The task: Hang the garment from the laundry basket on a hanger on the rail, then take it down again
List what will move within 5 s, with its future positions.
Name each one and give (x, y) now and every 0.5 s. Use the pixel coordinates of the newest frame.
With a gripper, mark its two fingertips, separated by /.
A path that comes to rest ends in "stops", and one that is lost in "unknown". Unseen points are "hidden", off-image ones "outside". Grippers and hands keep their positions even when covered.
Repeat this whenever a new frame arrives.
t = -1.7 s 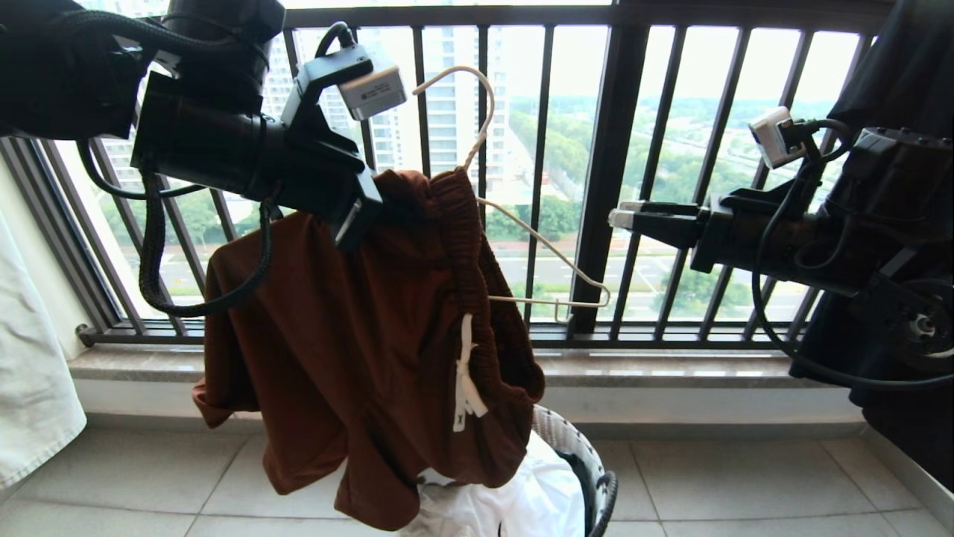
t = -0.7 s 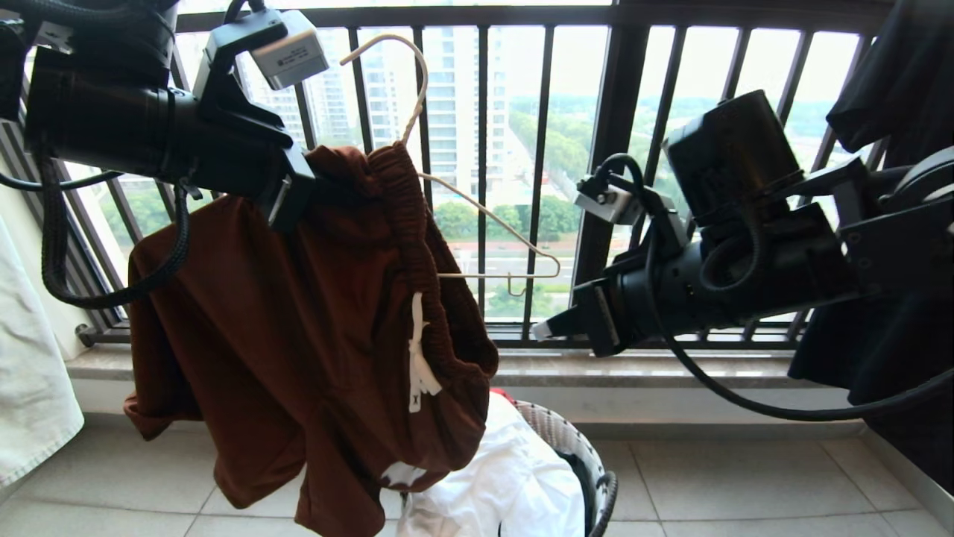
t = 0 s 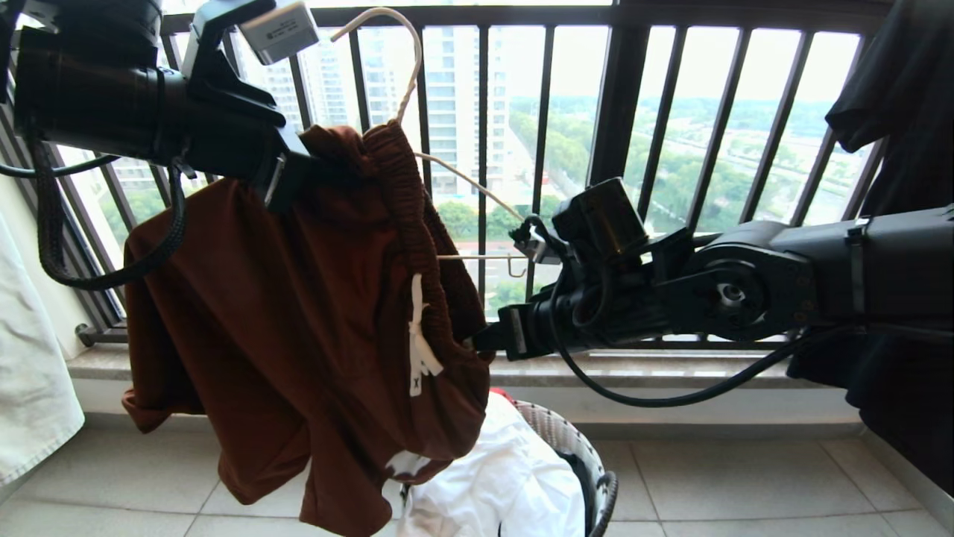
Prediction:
brown shorts: (313, 321) (306, 319) (311, 316) (329, 314) (335, 313) (337, 310) (336, 310) (341, 310) (345, 310) (335, 312) (323, 313)
white wire hanger: (391, 180) (384, 178) (387, 187) (401, 206) (407, 224) (407, 237) (408, 240) (411, 243) (415, 246) (406, 256) (401, 262)
robot's left gripper: (358, 164)/(364, 173) (346, 156)/(353, 164) (336, 144)/(344, 151) (333, 136)/(341, 143) (335, 135)/(342, 142) (336, 130)/(344, 137) (337, 126)/(345, 133) stops
robot's right gripper: (469, 349)/(513, 342) (468, 343)/(503, 340) (500, 305)/(502, 305) (511, 296)/(513, 296) (512, 295)/(514, 295) (504, 297)/(524, 298) (500, 312)/(542, 308) (512, 306)/(561, 300) (511, 284)/(560, 285) (492, 270)/(541, 281) (506, 272)/(535, 276)

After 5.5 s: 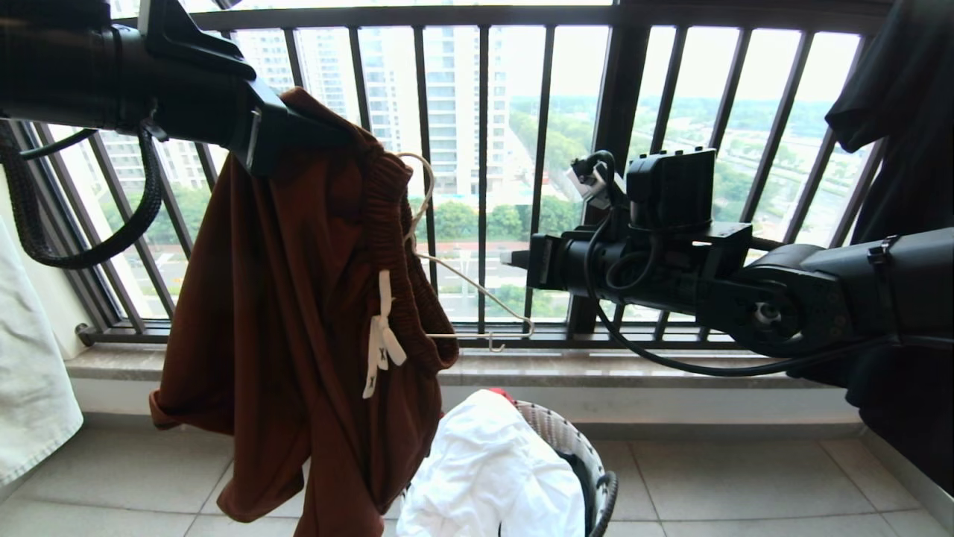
brown shorts: (307, 313) (313, 306) (309, 301) (309, 298) (308, 295) (313, 285) (343, 292) (345, 299) (348, 306) (364, 311) (392, 296)
white wire hanger: (394, 273) (401, 268) (400, 265) (400, 263) (406, 257) (424, 239) (420, 242) (421, 238) (423, 235) (428, 227) (438, 214)
robot's left gripper: (341, 122)/(349, 130) (340, 112)/(348, 120) (336, 107)/(345, 115) (335, 102)/(344, 110) (336, 101)/(344, 110) (337, 108)/(345, 117) (334, 114)/(342, 122) (344, 127)/(353, 136) (380, 121)/(388, 131) (373, 114)/(403, 152) (337, 87)/(385, 146)
robot's right gripper: (506, 260)/(507, 260) (478, 274)/(506, 267) (479, 278)/(517, 251) (456, 282)/(502, 244) (438, 271)/(471, 248) (458, 246)/(461, 244) (454, 251)/(457, 249) (457, 241)/(460, 239) (458, 239)/(461, 237) (459, 235)/(463, 233) (466, 221)/(469, 219)

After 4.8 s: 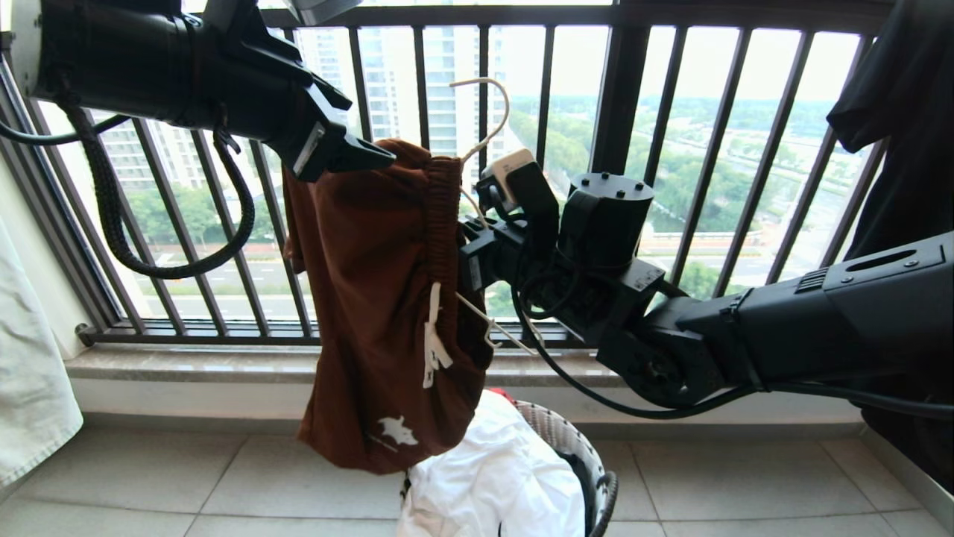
brown shorts: (388, 303) (399, 285) (369, 301) (336, 331) (316, 343) (323, 345) (325, 347) (303, 354) (305, 353) (309, 345) (329, 338)
white wire hanger: (434, 218) (444, 209) (427, 219) (401, 239) (393, 246) (395, 244) (396, 244) (394, 248) (402, 241) (403, 227) (413, 212)
robot's left gripper: (350, 99)/(394, 153) (327, 87)/(355, 124) (304, 143)/(306, 146) (292, 118)/(313, 167) (335, 133)/(366, 202) (358, 166)/(388, 237) (368, 185)/(389, 232) (373, 214)/(376, 221) (373, 207)/(376, 214) (371, 203)/(374, 210) (381, 185)/(385, 191)
robot's right gripper: (462, 222)/(466, 220) (472, 212)/(476, 211) (459, 224)/(462, 222) (432, 245)/(435, 242) (428, 247)/(432, 244) (429, 244)/(433, 241) (431, 240)/(435, 237) (431, 233)/(437, 228) (429, 229)/(443, 219) (448, 231)/(497, 193) (553, 162)/(593, 140)

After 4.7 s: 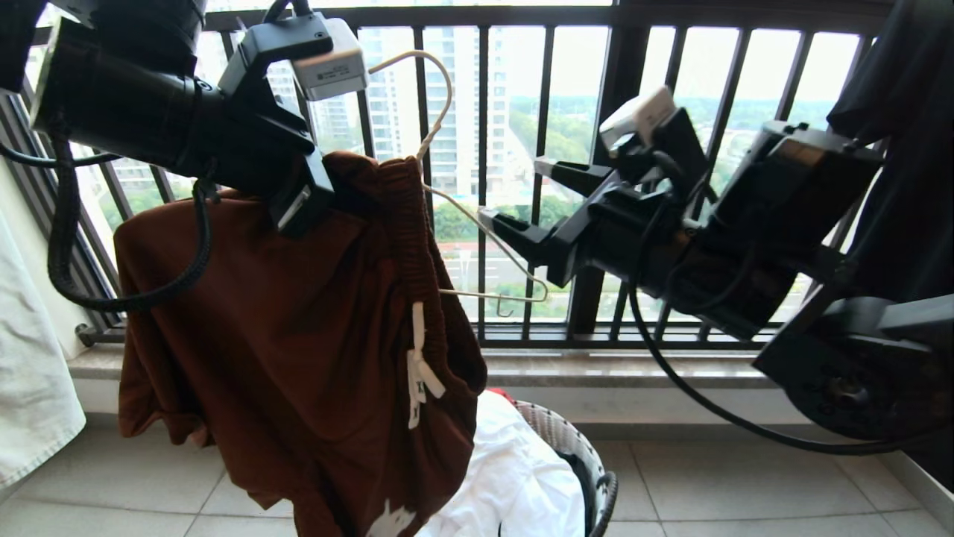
brown shorts: (310, 340) (346, 337) (382, 333) (405, 334) (405, 341) (405, 348) (405, 352) stops
white wire hanger: (401, 219) (423, 205) (445, 191) (459, 185) (458, 195) (458, 204) (458, 209) stops
robot's left gripper: (372, 190)/(376, 197) (393, 164)/(398, 168) (423, 131)/(429, 133) (425, 187)/(431, 189) (425, 198)/(430, 200) (428, 203)/(434, 204) stops
robot's right gripper: (486, 215)/(540, 170) (607, 158)/(632, 152) (629, 265)/(631, 265) (581, 300)/(582, 300) (574, 331)/(575, 331) (553, 329)/(585, 330) (541, 332)/(590, 335) (535, 338)/(589, 341) (521, 347)/(577, 348) (514, 356)/(560, 360) (547, 346)/(549, 346)

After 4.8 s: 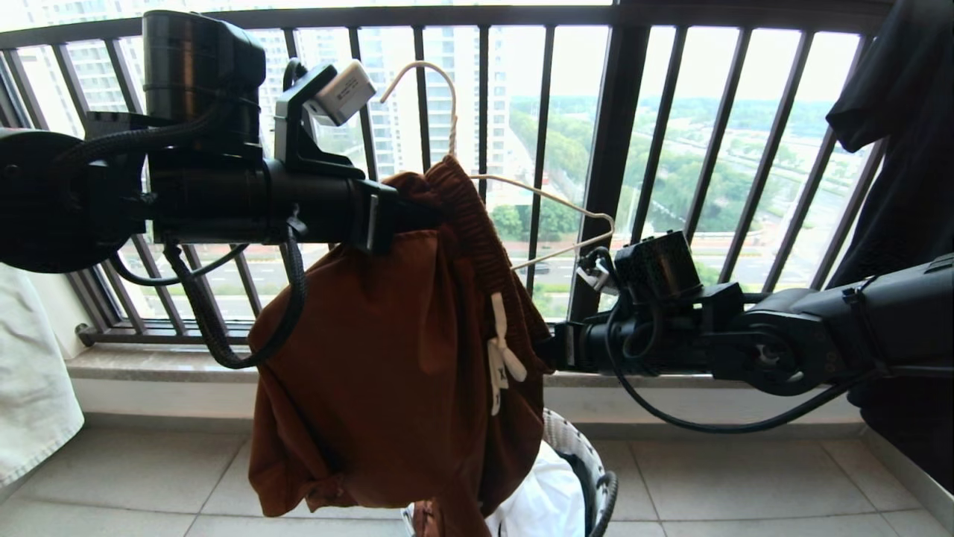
brown shorts: (407, 355) (416, 356) (425, 357) (434, 365) (446, 374) (465, 372) (486, 364) (508, 325) (519, 310) (516, 302) (494, 293)
white wire hanger: (459, 213) (459, 213) (459, 213) (468, 227) (481, 242) (491, 251) (498, 255) (505, 239) (506, 224) (503, 214) (505, 195)
robot's left gripper: (431, 207)/(437, 209) (430, 205)/(435, 207) (437, 209)/(443, 211) (449, 222)/(455, 224) (462, 237)/(468, 239) (473, 257)/(478, 260) (476, 262)/(481, 265) (488, 244)/(493, 247) (494, 217)/(500, 219) (495, 218)/(501, 219) (496, 196)/(501, 197)
robot's right gripper: (527, 356)/(554, 358) (564, 319)/(565, 319) (583, 295)/(584, 296) (592, 287)/(593, 288) (607, 279)/(608, 279) (628, 263)/(629, 263) (626, 227)/(627, 227) (612, 164)/(614, 164) (587, 116)/(589, 116) (559, 110)/(560, 109) (538, 123)/(540, 123)

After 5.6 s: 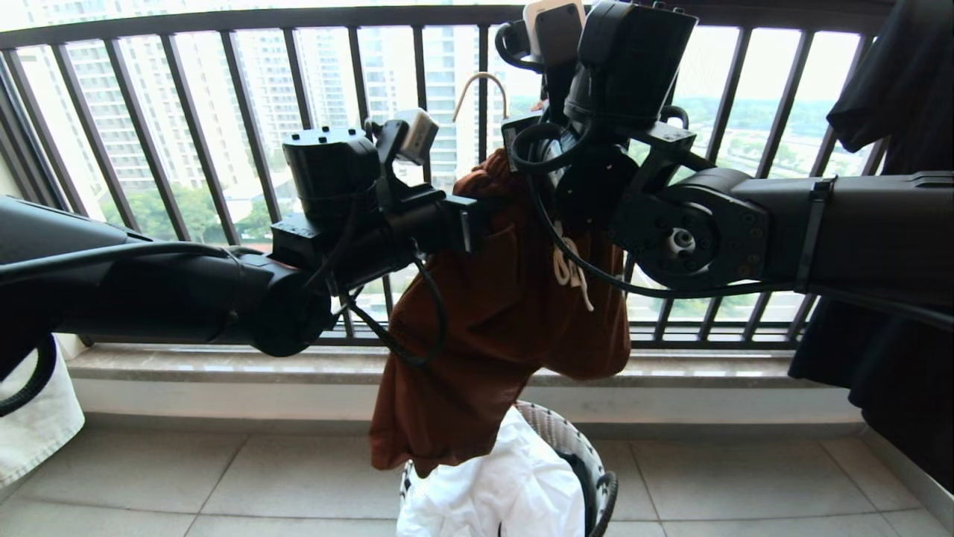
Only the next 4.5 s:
brown shorts: (498, 297) (493, 292) (489, 287) (485, 284) (482, 280) stops
white wire hanger: (507, 191) (506, 184) (505, 175) (503, 171) (501, 167) (499, 162) (496, 154) (495, 147) stops
robot's left gripper: (495, 191)/(501, 192) (496, 180)/(501, 181) (492, 167)/(498, 168) (491, 164)/(496, 164) (488, 158)/(493, 158) (488, 156)/(493, 156) (486, 150)/(491, 150) (483, 139)/(489, 139) (480, 132)/(486, 131) (485, 141)/(490, 140)
robot's right gripper: (544, 116)/(546, 116) (546, 111)/(548, 110) (521, 118)/(562, 108) (510, 129)/(582, 110) (510, 150)/(593, 125) (551, 129)/(631, 107) (651, 123)/(654, 122) (657, 153)/(659, 152) (674, 199)/(675, 198) (673, 186)/(674, 185)

